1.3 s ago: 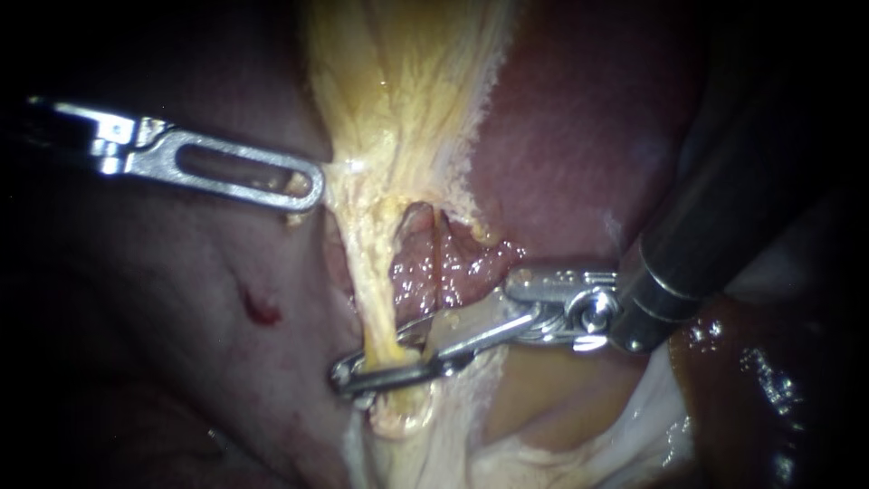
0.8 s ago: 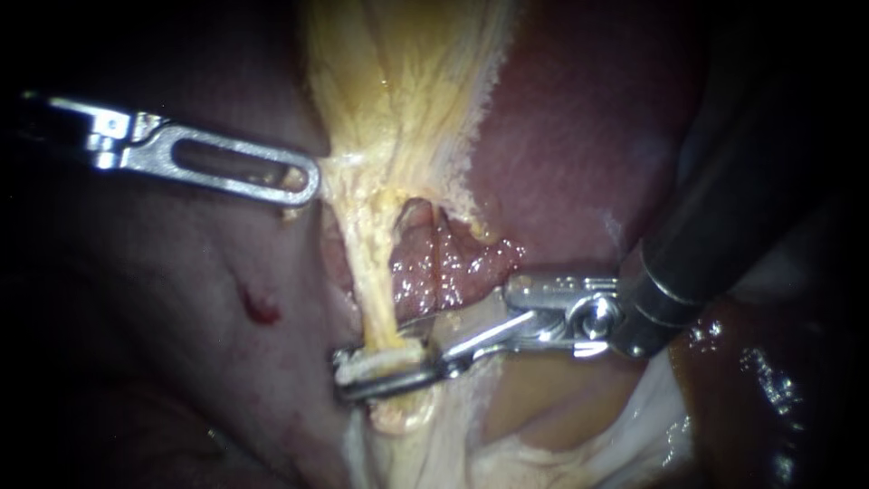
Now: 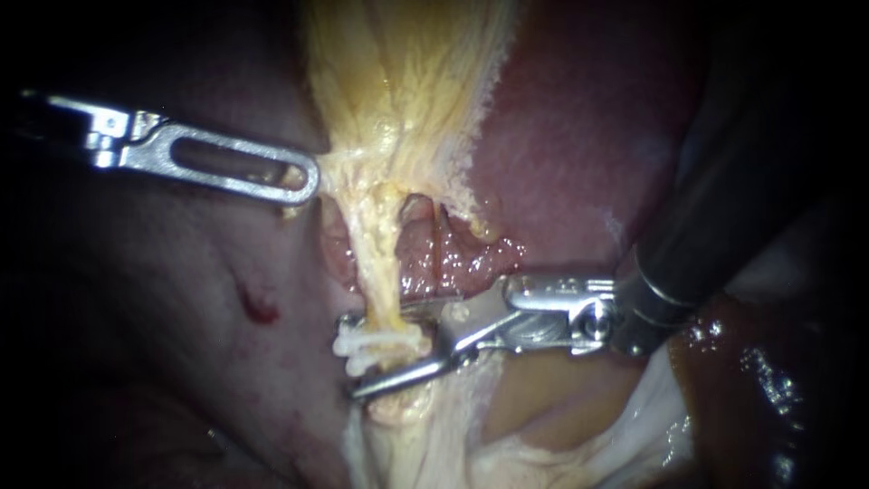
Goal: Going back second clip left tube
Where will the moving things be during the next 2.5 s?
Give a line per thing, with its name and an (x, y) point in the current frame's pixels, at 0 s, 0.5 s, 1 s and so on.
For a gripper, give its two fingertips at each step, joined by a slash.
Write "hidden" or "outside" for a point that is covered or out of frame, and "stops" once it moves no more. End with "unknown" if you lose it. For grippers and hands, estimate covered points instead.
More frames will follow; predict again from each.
left gripper: (318, 178)/(308, 187) (319, 179)/(309, 189) (320, 181)/(310, 190) (320, 182)/(311, 192) (343, 204)/(334, 213) (379, 212)/(369, 222)
right gripper: (339, 319)/(354, 393) (393, 293)/(406, 372) (447, 267)/(458, 352) (501, 240)/(511, 331) (510, 232)/(520, 325) (512, 231)/(521, 323)

